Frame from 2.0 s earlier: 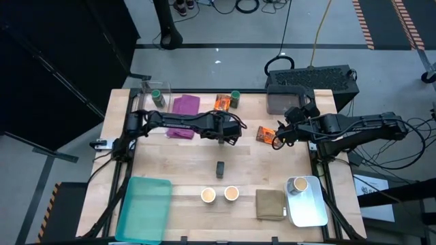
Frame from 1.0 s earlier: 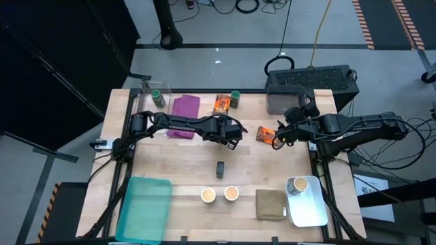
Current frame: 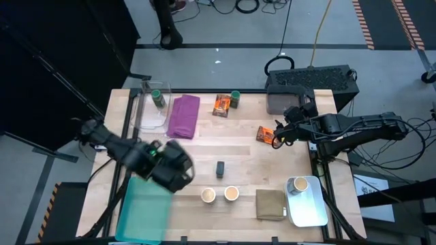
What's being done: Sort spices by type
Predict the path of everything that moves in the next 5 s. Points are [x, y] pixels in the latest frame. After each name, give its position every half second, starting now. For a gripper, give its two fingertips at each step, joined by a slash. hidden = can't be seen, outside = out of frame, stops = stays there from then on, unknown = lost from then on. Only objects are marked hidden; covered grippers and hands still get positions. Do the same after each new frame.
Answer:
robot's left gripper: [177, 160]/[182, 165] [148, 186]/[154, 189] [137, 192]/[144, 193] [137, 189]/[143, 190] [137, 189]/[144, 191] [128, 194]/[138, 197] [126, 195]/[136, 199] [161, 188]/[168, 194] [165, 184]/[169, 192] [147, 196]/[147, 196] [141, 186]/[141, 187]

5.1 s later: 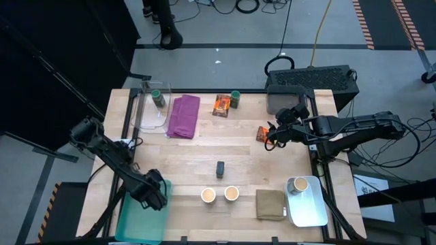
robot's left gripper: [139, 185]/[140, 186] [145, 192]/[145, 193] [195, 175]/[195, 176] [203, 155]/[203, 155] [201, 142]/[201, 142] [200, 148]/[200, 149] [197, 142]/[197, 142] [186, 160]/[186, 161] [178, 138]/[178, 138] stops
robot's right gripper: [268, 121]/[280, 111] [266, 121]/[278, 111] [250, 128]/[259, 117] [242, 136]/[252, 126] [258, 144]/[269, 136] [266, 146]/[274, 135] [271, 147]/[275, 134] [270, 147]/[273, 134] [269, 143]/[274, 131] [269, 143]/[275, 131] [265, 143]/[270, 131]

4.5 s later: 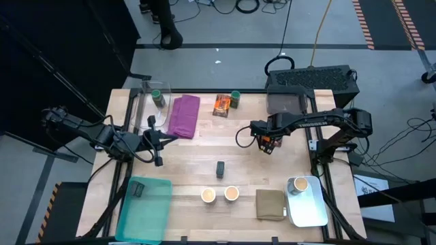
orange spice packet: [272, 140] hidden hidden hidden [248, 122] hidden hidden hidden hidden hidden hidden
robot's right gripper: [269, 143]/[275, 131] [265, 143]/[270, 131] [270, 146]/[274, 137] [271, 141]/[271, 140] [263, 135]/[263, 135] [261, 108]/[261, 108] [286, 93]/[287, 93] [293, 100]/[293, 100] stops

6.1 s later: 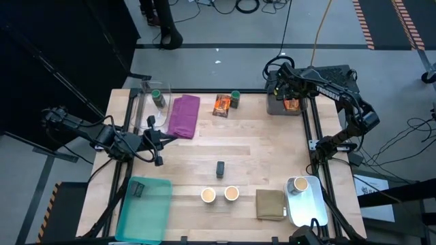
robot's left gripper: [178, 137]/[178, 137] [178, 137]/[178, 137] [178, 137]/[178, 137] [178, 137]/[178, 137] [180, 136]/[180, 137] [187, 138]/[188, 139] [198, 147]/[198, 147] [200, 159]/[200, 160] [204, 169]/[204, 169] [199, 190]/[199, 190] [200, 192]/[200, 197]
robot's right gripper: [292, 97]/[297, 96] [291, 96]/[296, 95] [277, 98]/[281, 96] [248, 128]/[251, 123] [241, 153]/[242, 147] [244, 148]/[245, 142] [250, 144]/[251, 138] [254, 137]/[256, 131] [258, 136]/[260, 130] stops

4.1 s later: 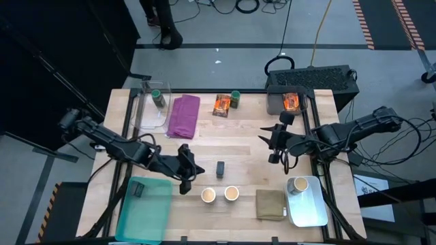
robot's left gripper: [205, 171]/[205, 172] [198, 193]/[198, 194] [200, 192]/[200, 199] [205, 181]/[205, 201] [206, 180]/[207, 200] [207, 181]/[208, 201] [211, 184]/[210, 204] [210, 183]/[210, 203] [209, 181]/[209, 202] [211, 185]/[209, 205] [213, 187]/[211, 206]

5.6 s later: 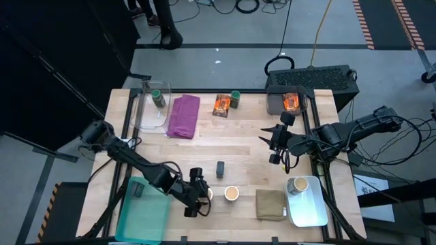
paper cup: [206, 195] [216, 178] [225, 156] [232, 150] [233, 149] [236, 149] [249, 153] [255, 166] [253, 163] [254, 159] [251, 159]
robot's left gripper: [210, 188]/[208, 203] [216, 167]/[217, 183] [224, 145]/[228, 160] [230, 141]/[234, 157] [230, 140]/[234, 158] [229, 139]/[234, 158] [228, 143]/[231, 161] [243, 156]/[242, 175] [251, 154]/[249, 173] stops
robot's right gripper: [260, 136]/[261, 130] [255, 138]/[257, 131] [243, 157]/[244, 142] [236, 158]/[239, 141] [233, 156]/[234, 143] [237, 154]/[238, 141] [249, 156]/[251, 143] [250, 173]/[250, 159] [249, 171]/[249, 157] [248, 166]/[248, 152] [243, 165]/[244, 151]

